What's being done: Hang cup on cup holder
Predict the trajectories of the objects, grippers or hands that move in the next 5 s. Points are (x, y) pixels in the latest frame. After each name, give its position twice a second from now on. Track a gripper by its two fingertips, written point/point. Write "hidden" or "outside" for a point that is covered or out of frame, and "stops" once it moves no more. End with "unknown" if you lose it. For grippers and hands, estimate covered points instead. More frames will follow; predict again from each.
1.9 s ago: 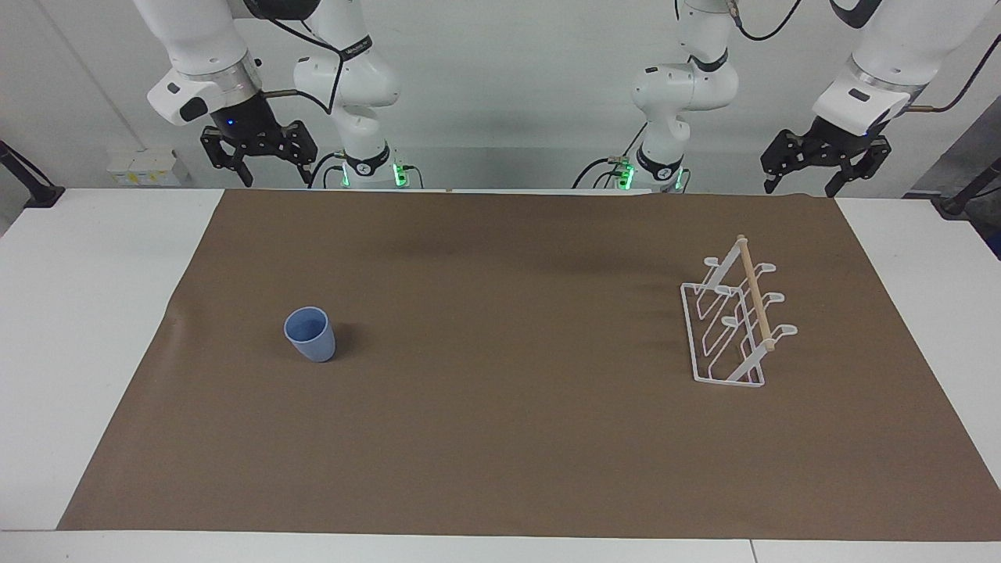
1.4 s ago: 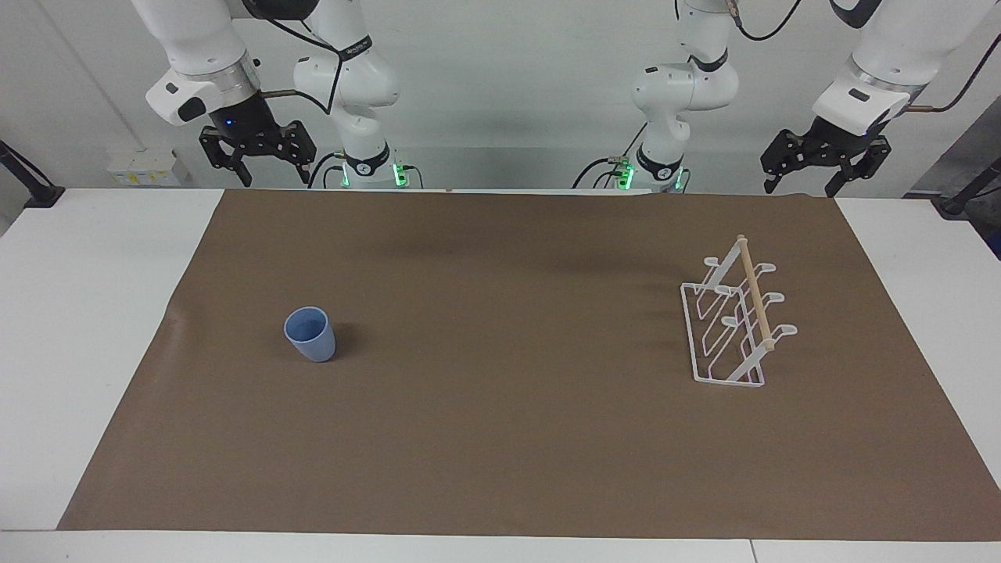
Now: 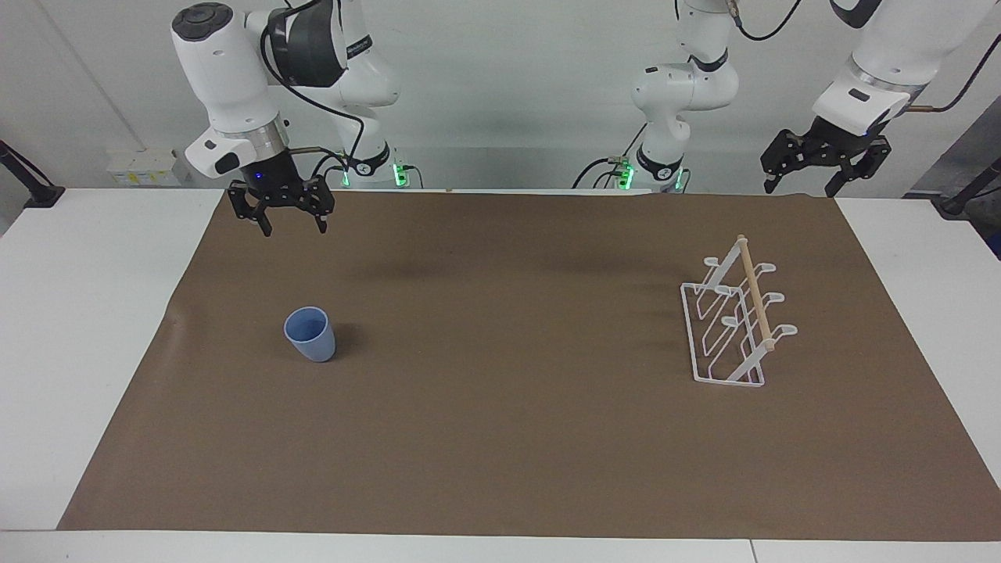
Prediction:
robot's right gripper: (271, 233)/(322, 230) (290, 262)/(338, 259) (294, 289)/(341, 285) (295, 296)/(342, 292) (296, 312)/(343, 308) (299, 319)/(346, 315) (308, 323)/(353, 318) (311, 325)/(349, 321) (309, 326)/(341, 323) (315, 327)/(328, 326) (318, 327)/(325, 326)

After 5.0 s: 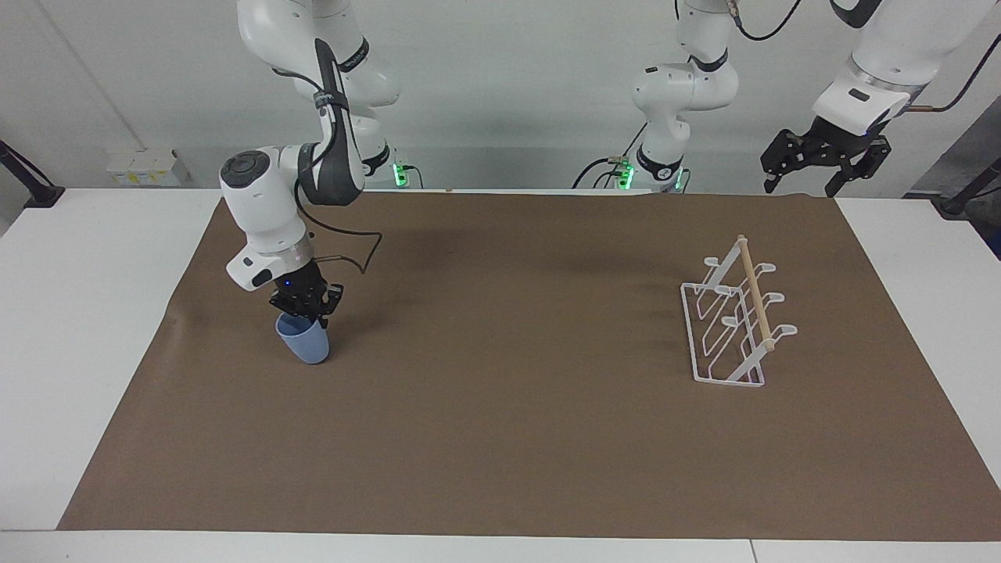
blue cup: (303, 336) (303, 335) (295, 323) (277, 302) (265, 266) (263, 229) (292, 224) (341, 220) (407, 211) (454, 200) (504, 193)
robot's left gripper: (771, 188)/(828, 191) (771, 188)/(828, 191) (771, 188)/(828, 191) (771, 188)/(828, 191) (770, 188)/(827, 191) (761, 189)/(818, 193) (750, 188)/(806, 199) (741, 186)/(797, 203) (739, 182)/(793, 208) (712, 171)/(751, 211) (641, 154)/(664, 197)
robot's right gripper: (318, 327)/(325, 326) (320, 325)/(323, 325) (313, 314)/(317, 314) (296, 292)/(299, 292) (282, 258)/(285, 258) (278, 213)/(282, 212) (308, 208)/(312, 207) (352, 205)/(355, 204) (417, 199)/(419, 199) (460, 189)/(462, 189) (508, 188)/(509, 189)

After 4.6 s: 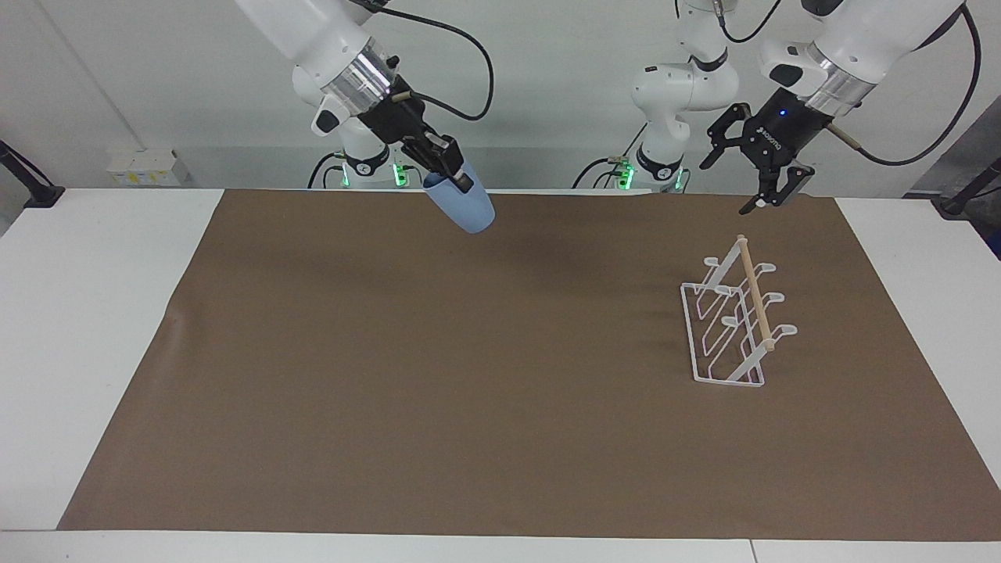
blue cup: (460, 199) (513, 192) (535, 193) (558, 201) (568, 206) (568, 206) (566, 206) (566, 206) (597, 217) (685, 228) (744, 221)
robot's left gripper: (704, 169)/(740, 210) (623, 151)/(645, 193) (601, 162)/(615, 197) (573, 183)/(585, 219) (557, 185)/(567, 220) (557, 188)/(567, 220) (557, 188)/(566, 220) (557, 192)/(566, 222) (587, 211)/(595, 237) (674, 221)/(684, 246) (732, 213)/(749, 237)
robot's right gripper: (470, 188)/(472, 189) (514, 190)/(515, 191) (539, 192)/(540, 193) (561, 198)/(562, 199) (569, 203)/(570, 205) (568, 204)/(569, 205) (565, 204)/(567, 206) (556, 204)/(559, 210) (521, 213)/(528, 223) (452, 231)/(477, 230) (372, 229)/(410, 225)

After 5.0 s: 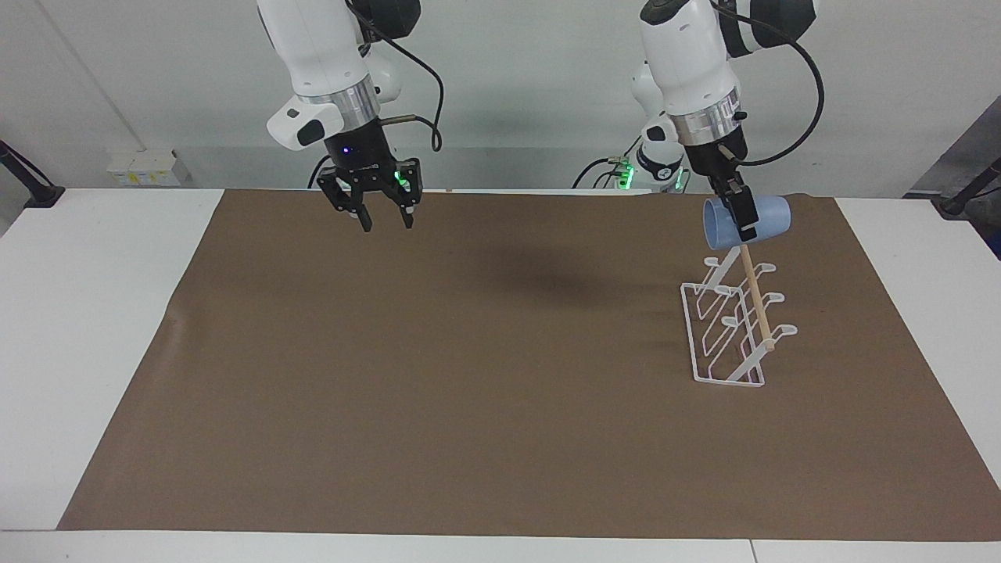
blue cup: (746, 221) (769, 246) (781, 268) (776, 286) (769, 299) (764, 303) (724, 333) (712, 334) stops
robot's left gripper: (734, 212)/(750, 237) (765, 233)/(784, 258) (773, 260)/(785, 287) (767, 280)/(777, 308) (764, 290)/(773, 319) (760, 292)/(767, 322) (748, 288)/(755, 322) (746, 273)/(772, 296) (759, 243)/(816, 249) (754, 229)/(810, 237) (753, 210)/(810, 219)
robot's right gripper: (369, 228)/(407, 225) (283, 223)/(327, 219) (276, 214)/(332, 210) (267, 211)/(322, 209) stops

